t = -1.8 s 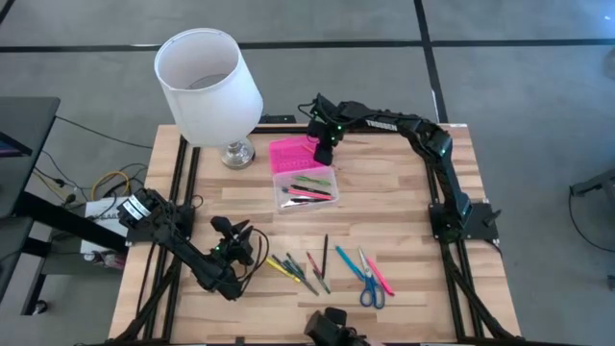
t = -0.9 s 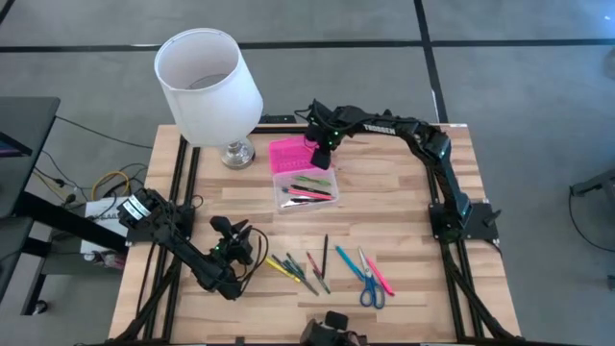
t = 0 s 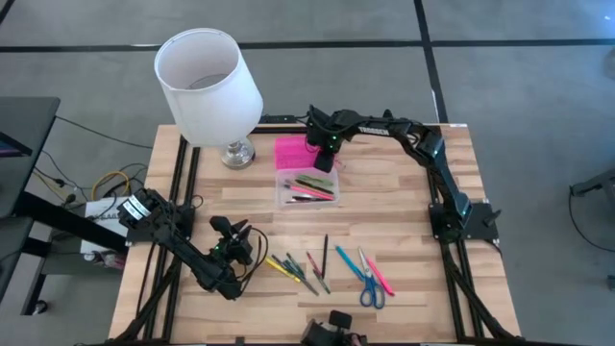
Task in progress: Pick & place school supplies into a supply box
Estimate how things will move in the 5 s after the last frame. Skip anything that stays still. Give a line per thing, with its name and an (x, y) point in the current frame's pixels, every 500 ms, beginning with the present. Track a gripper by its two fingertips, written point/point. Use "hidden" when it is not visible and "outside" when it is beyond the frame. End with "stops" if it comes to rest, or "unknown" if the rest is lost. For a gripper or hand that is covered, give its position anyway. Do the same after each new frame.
orange pencil: (326, 157) (325, 156) (320, 160) (313, 172) (309, 184) (309, 186) stops
robot's left gripper: (247, 220)/(250, 225) (247, 220)/(250, 224) (247, 219)/(250, 224) (246, 220)/(249, 224) (245, 222)/(248, 227) (245, 222)/(248, 227) (246, 223)/(249, 228) (252, 227)/(255, 232) (262, 231)/(263, 236) (276, 248)/(274, 254) (280, 259)/(277, 266)
robot's right gripper: (323, 158)/(325, 155) (323, 155)/(324, 154) (318, 155)/(318, 155) (309, 171)/(309, 170) (308, 181)/(308, 180) (307, 185)/(307, 180) (315, 189)/(315, 182) (328, 198)/(328, 189) (350, 217)/(349, 207) (356, 235)/(355, 226) (361, 234)/(361, 225)

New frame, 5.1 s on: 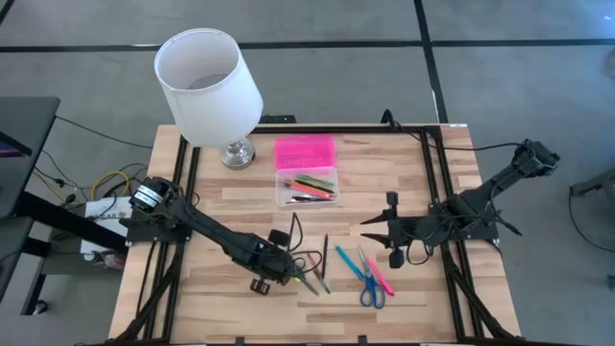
robot's left gripper: (281, 263)/(279, 269) (283, 269)/(281, 273) (285, 272)/(283, 276) (285, 271)/(283, 275) (285, 268)/(283, 272) (283, 267)/(281, 271) (281, 270)/(279, 274) (276, 270)/(274, 274) (271, 271)/(269, 275) stops

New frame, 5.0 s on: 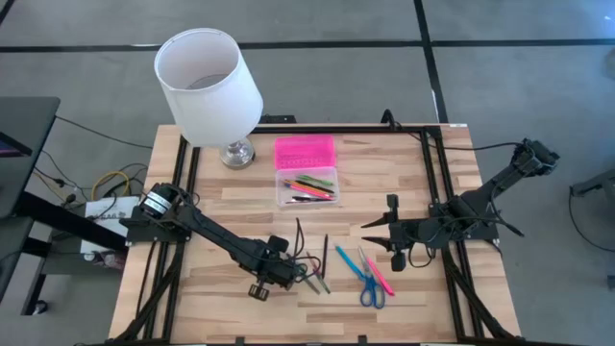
yellow pen: hidden hidden (291, 215) (296, 192) (300, 177) hidden hidden (306, 184) stops
robot's left gripper: (269, 271)/(268, 274) (264, 266)/(264, 267) (278, 220)/(278, 222) (299, 184)/(300, 186) (306, 175)/(306, 177) (304, 169)/(305, 176) (304, 191)/(304, 199) (284, 232)/(281, 240) (274, 246)/(272, 254) stops
robot's right gripper: (362, 237)/(361, 228) (359, 240)/(358, 231) (358, 240)/(358, 231) (358, 240)/(358, 231) (358, 240)/(358, 231) (358, 240)/(358, 231) (360, 229)/(361, 221) (371, 241)/(374, 234) (375, 261)/(378, 254) (376, 269)/(380, 263) (378, 276)/(382, 270)

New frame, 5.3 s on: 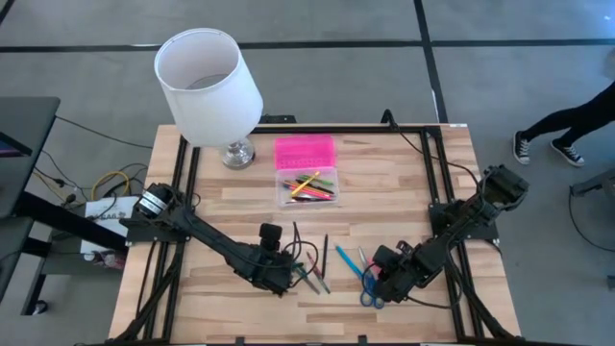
pink pen: (380, 276) (378, 271) (377, 267) (365, 249) (336, 211) (314, 189) (309, 192) stops
robot's left gripper: (276, 247)/(275, 255) (276, 247)/(275, 255) (276, 246)/(275, 254) (266, 236)/(265, 244) (261, 242)/(261, 250) (257, 252)/(257, 260) (256, 251)/(256, 258) (256, 249)/(256, 257) (270, 255)/(269, 262) (281, 250)/(278, 258) (282, 252)/(279, 259)
robot's right gripper: (380, 275)/(383, 269) (383, 263)/(384, 262) (383, 253)/(383, 253) (368, 237)/(368, 236) (332, 204)/(332, 203) (312, 184)/(312, 183) (308, 184)/(308, 183) (307, 187)/(308, 180) (315, 206)/(314, 197) (337, 243)/(335, 234) (357, 256)/(356, 247)

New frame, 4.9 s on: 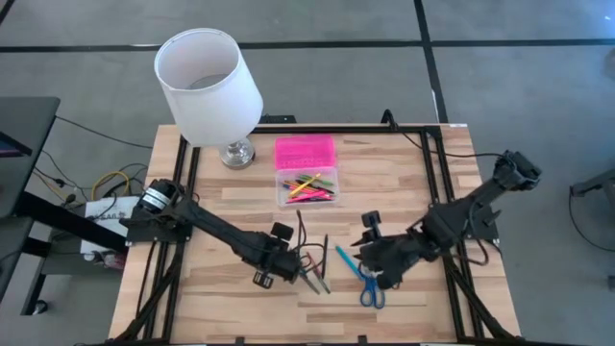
teal green pen: (297, 266) (297, 266) (297, 266) (297, 266) (297, 266) (299, 264) (303, 260) stops
robot's left gripper: (282, 251)/(279, 259) (279, 254)/(275, 261) (282, 256)/(278, 264) (281, 257)/(278, 265) (280, 258)/(276, 265) (278, 260)/(278, 262) (276, 262)/(276, 264) (272, 262)/(271, 263) (285, 225)/(284, 227) (295, 180)/(295, 182) (296, 177)/(297, 180)
robot's right gripper: (354, 255)/(352, 246) (367, 264)/(366, 254) stops

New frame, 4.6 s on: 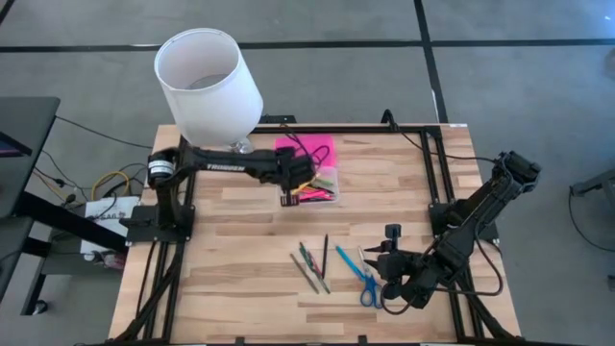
robot's left gripper: (295, 178)/(295, 180) (297, 175)/(297, 180) (295, 192)/(294, 200) (276, 237)/(275, 245) (275, 250)/(275, 258) (271, 259)/(271, 268) stops
robot's right gripper: (365, 260)/(365, 251) (365, 260)/(365, 251) (363, 255)/(364, 246) (356, 253)/(358, 245) (346, 248)/(349, 242) (341, 251)/(345, 244) (339, 253)/(343, 247) (341, 257)/(349, 247) (345, 261)/(351, 254) (347, 261)/(350, 257) (345, 260)/(346, 257)

